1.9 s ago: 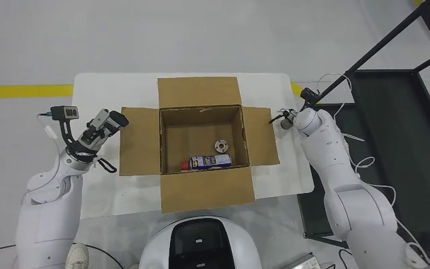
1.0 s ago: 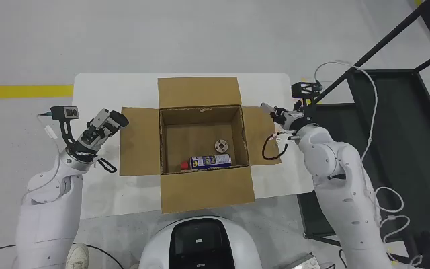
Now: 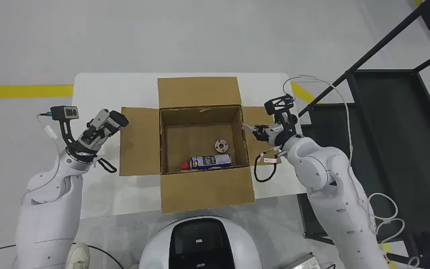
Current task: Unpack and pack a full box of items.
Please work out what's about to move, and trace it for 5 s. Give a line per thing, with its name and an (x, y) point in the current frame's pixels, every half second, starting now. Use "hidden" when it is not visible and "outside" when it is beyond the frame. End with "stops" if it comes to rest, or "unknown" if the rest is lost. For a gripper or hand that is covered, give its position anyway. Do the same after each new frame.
robot's right gripper: (260, 122) (238, 125) (211, 139) (213, 140) (213, 140) (213, 140) (213, 140) (214, 140) (213, 145) (216, 145) (218, 146)

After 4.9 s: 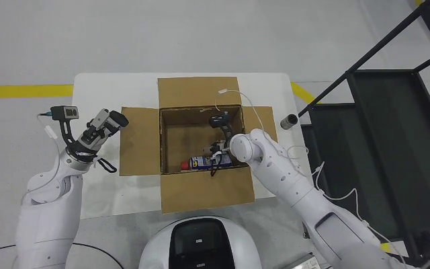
round metal flange: hidden hidden hidden hidden hidden (214, 141) (214, 141) (222, 141) (257, 142) (270, 145) (284, 148)
robot's right gripper: (218, 147) (218, 147) (216, 147) (211, 146) (211, 144) (211, 144) (211, 144) (215, 140) (264, 144) (297, 149) (287, 152)

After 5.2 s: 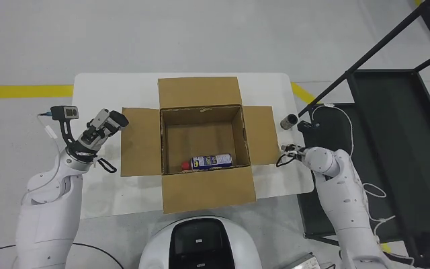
robot's right gripper: (288, 150) (288, 146) (288, 144) (294, 146) (289, 128) (237, 129) (237, 129) (218, 133) (206, 139) (206, 142) (207, 149)

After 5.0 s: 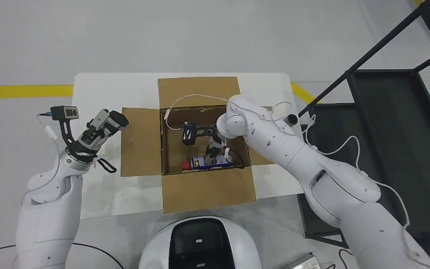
blue spray can with red cap: (208, 162) (208, 162) (210, 158) (210, 149) (207, 141) (207, 139) (212, 138) (216, 137) (247, 138) (278, 139) (291, 140)
robot's right gripper: (207, 149) (206, 153) (207, 154) (206, 150) (200, 141) (197, 140) (213, 137) (216, 142) (218, 140) (274, 134) (290, 143)

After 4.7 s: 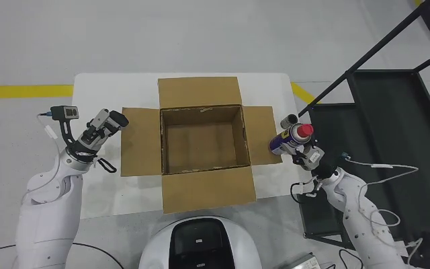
blue spray can with red cap: (291, 139) (291, 141) (292, 145) (296, 152) (299, 159) stops
robot's right gripper: (290, 139) (290, 143) (293, 142) (307, 157) (299, 165) (300, 162) (296, 161) (295, 160) (303, 169) (303, 172) (300, 165)

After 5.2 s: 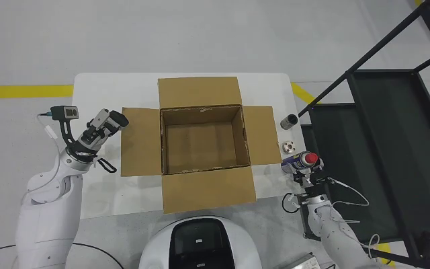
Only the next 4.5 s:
blue spray can with red cap: (299, 162) (301, 159) (301, 162) (312, 152) (308, 143) (295, 135) (282, 127) (242, 120) (228, 123) (214, 132)
robot's right gripper: (302, 163) (302, 158) (299, 163) (312, 159) (299, 137) (276, 128) (276, 128) (243, 120) (226, 126) (222, 130)

